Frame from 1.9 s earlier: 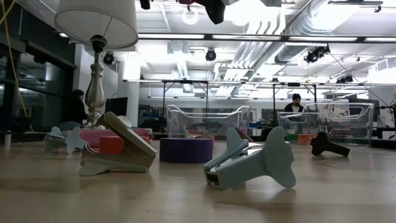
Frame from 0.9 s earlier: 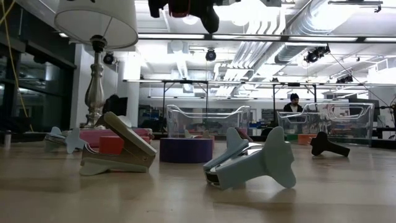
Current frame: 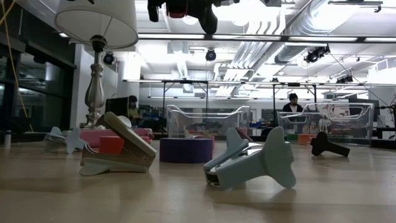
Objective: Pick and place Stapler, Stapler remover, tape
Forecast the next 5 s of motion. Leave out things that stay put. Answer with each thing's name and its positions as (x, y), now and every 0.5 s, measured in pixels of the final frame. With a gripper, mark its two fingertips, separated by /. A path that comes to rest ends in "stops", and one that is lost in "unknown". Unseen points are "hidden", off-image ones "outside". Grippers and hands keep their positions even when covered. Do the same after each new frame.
red and black stapler: (177, 8) (178, 7) (144, 10) (66, 5) (11, 1) hidden hidden hidden hidden hidden hidden
clear plastic bin: hidden hidden hidden hidden hidden hidden hidden hidden (9, 63) (8, 63) (4, 76)
robot's right gripper: outside/(168, 4) outside/(170, 6) outside/(200, 4) outside/(230, 7) outside/(231, 7) outside outside stops

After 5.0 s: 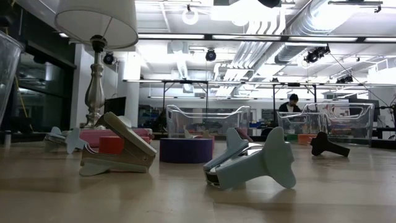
pink stapler: (114, 138) (114, 138) (114, 138) (114, 138) (114, 138) (114, 138) (114, 138) (114, 138) (114, 138) (112, 134) (104, 114)
robot's left gripper: outside outside (36, 6)/outside (114, 53)/(132, 47) (126, 103)/(139, 106) (124, 123)/(137, 126) (99, 138)/(108, 141) (87, 146)/(91, 150) (85, 147)/(89, 149) (90, 144)/(93, 145) (86, 127)/(88, 126)
robot's right gripper: outside outside outside outside outside outside/(247, 6) outside/(250, 8) stops

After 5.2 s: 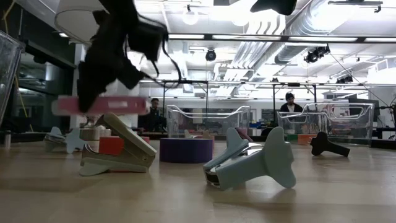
pink stapler: (101, 106) (74, 63) (52, 27) (37, 0) hidden hidden hidden hidden hidden hidden hidden
clear plastic bin: (4, 76) (4, 76) (4, 76) (4, 76) (4, 76) (4, 76) (4, 73) (3, 68) stops
robot's left gripper: (82, 113)/(83, 109) (40, 72)/(32, 59) outside outside outside stops

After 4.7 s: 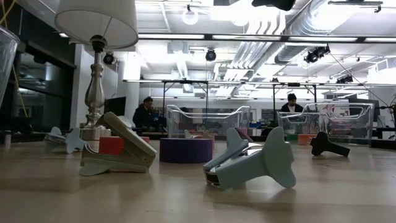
light blue staple remover: (66, 140) (66, 140) (66, 140) (66, 140) (66, 140) (66, 140) (66, 140) (66, 140) (66, 140) (66, 140) (79, 140)
robot's left gripper: outside outside outside outside outside outside (85, 37)/(76, 30) (80, 65)/(82, 69) (76, 104)/(94, 107) (61, 125)/(82, 128) (69, 129)/(92, 128)
robot's right gripper: outside/(253, 4) outside/(253, 4) outside/(253, 4) outside/(253, 4) outside/(254, 4) outside/(260, 11) (273, 4)/(278, 29) (268, 7)/(278, 31) stops

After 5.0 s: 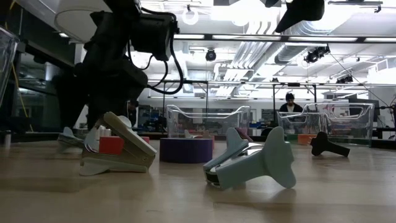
robot's left gripper: (69, 129)/(92, 128) (83, 131)/(111, 126) (89, 132)/(118, 125) (78, 130)/(107, 124) (84, 131)/(113, 123) (78, 132)/(107, 127) (63, 136)/(90, 135) (66, 138)/(81, 138) (73, 139)/(77, 137) (75, 140)/(74, 138) (77, 141)/(76, 140)

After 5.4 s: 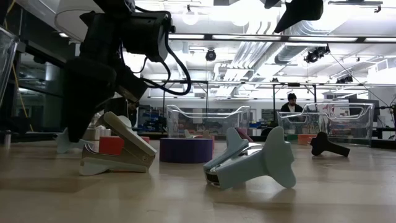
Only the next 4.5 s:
light blue staple remover: (74, 141) (72, 140) (75, 136) (116, 118) (152, 108) (167, 106) (183, 105) (188, 111) (186, 123) (184, 132)
robot's left gripper: (77, 141)/(75, 139) (74, 140)/(73, 139) (73, 140)/(72, 139) (122, 114)/(124, 113) (173, 96)/(178, 94) (195, 89)/(201, 86) (186, 96)/(192, 94) (188, 112)/(193, 111) (188, 112)/(196, 110) (191, 112)/(199, 110)

